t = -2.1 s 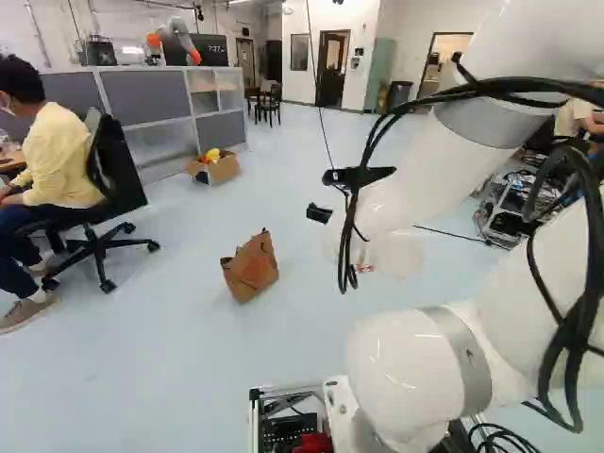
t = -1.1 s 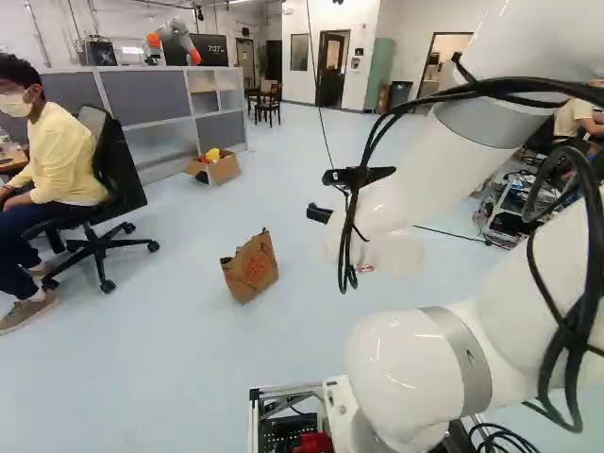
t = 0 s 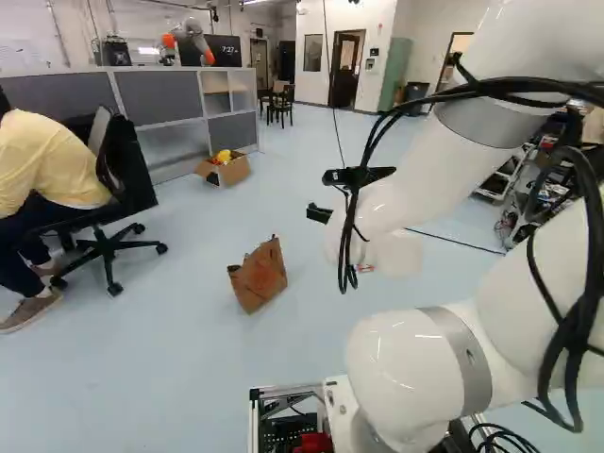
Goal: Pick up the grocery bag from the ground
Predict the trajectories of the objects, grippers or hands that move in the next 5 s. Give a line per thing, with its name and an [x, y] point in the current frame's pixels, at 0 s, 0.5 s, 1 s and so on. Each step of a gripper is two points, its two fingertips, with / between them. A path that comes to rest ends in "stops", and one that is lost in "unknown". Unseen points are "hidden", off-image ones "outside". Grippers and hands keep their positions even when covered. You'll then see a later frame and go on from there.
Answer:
brown paper grocery bag: [259, 277] [277, 285] [291, 301] [302, 322] [305, 332] stops
black two-finger gripper: [312, 206]/[375, 204] [312, 206]/[375, 204] [312, 206]/[375, 204] [312, 206]/[375, 204] [310, 206]/[371, 205] [305, 214]/[363, 213] [302, 229]/[353, 228] [301, 241]/[347, 239] [302, 254]/[343, 253] [300, 260]/[339, 260] [298, 265]/[336, 264]

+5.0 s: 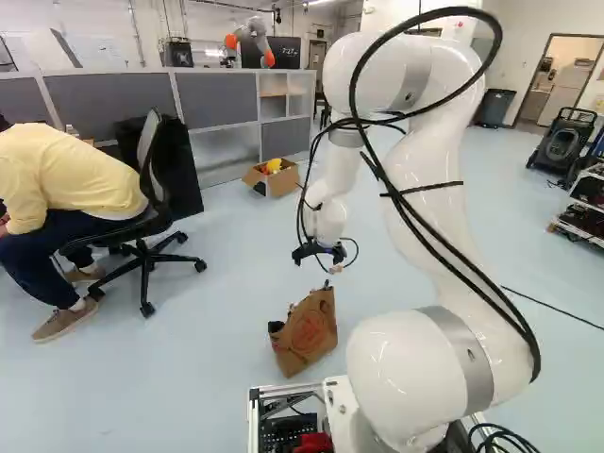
black two-finger gripper: [298, 265]/[336, 264] [297, 272]/[334, 271] [296, 277]/[333, 278] [296, 278]/[332, 288] [300, 282]/[329, 299] [302, 286]/[326, 307] [302, 291]/[325, 312] [304, 296]/[322, 312] [308, 302]/[316, 308] [310, 302]/[314, 305] [311, 297]/[315, 300]

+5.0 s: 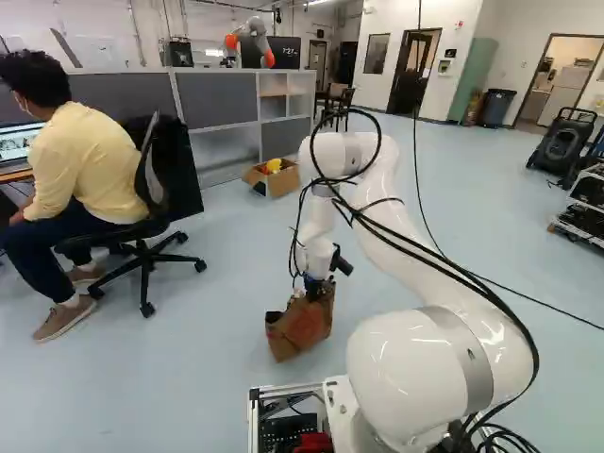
brown paper grocery bag: [301, 321] [300, 315] [301, 310] [302, 306] [302, 303] [302, 299] [303, 294] [304, 289] [304, 286] [303, 279] [303, 273]
black two-finger gripper: [311, 297]/[315, 300] [312, 291]/[317, 293] [313, 286]/[318, 289] [315, 281]/[320, 284] [317, 277]/[322, 280] [318, 273]/[323, 276] [320, 268]/[325, 271] [322, 263]/[327, 266] [324, 259]/[328, 261] [325, 252]/[330, 255] [327, 247]/[331, 249]

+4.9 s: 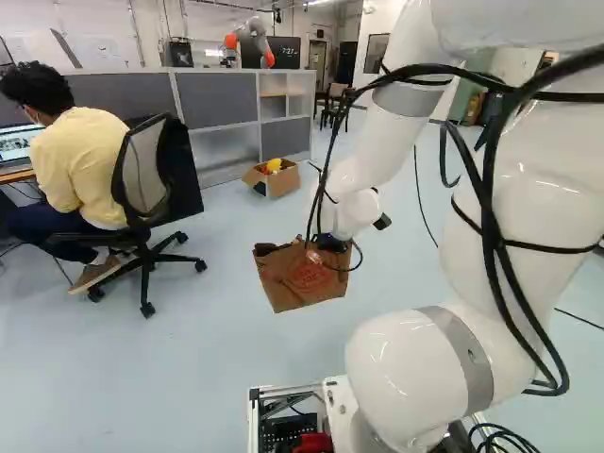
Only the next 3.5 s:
brown paper grocery bag: [303, 274] [303, 270] [304, 267] [305, 261] [307, 253] [309, 244] [309, 235] [310, 229]
black two-finger gripper: [327, 247]/[331, 250] [327, 244]/[331, 247] [327, 240]/[331, 243] [328, 233]/[333, 236] [330, 226]/[335, 228] [332, 218]/[337, 220] [336, 209]/[340, 210] [338, 204]/[343, 205]

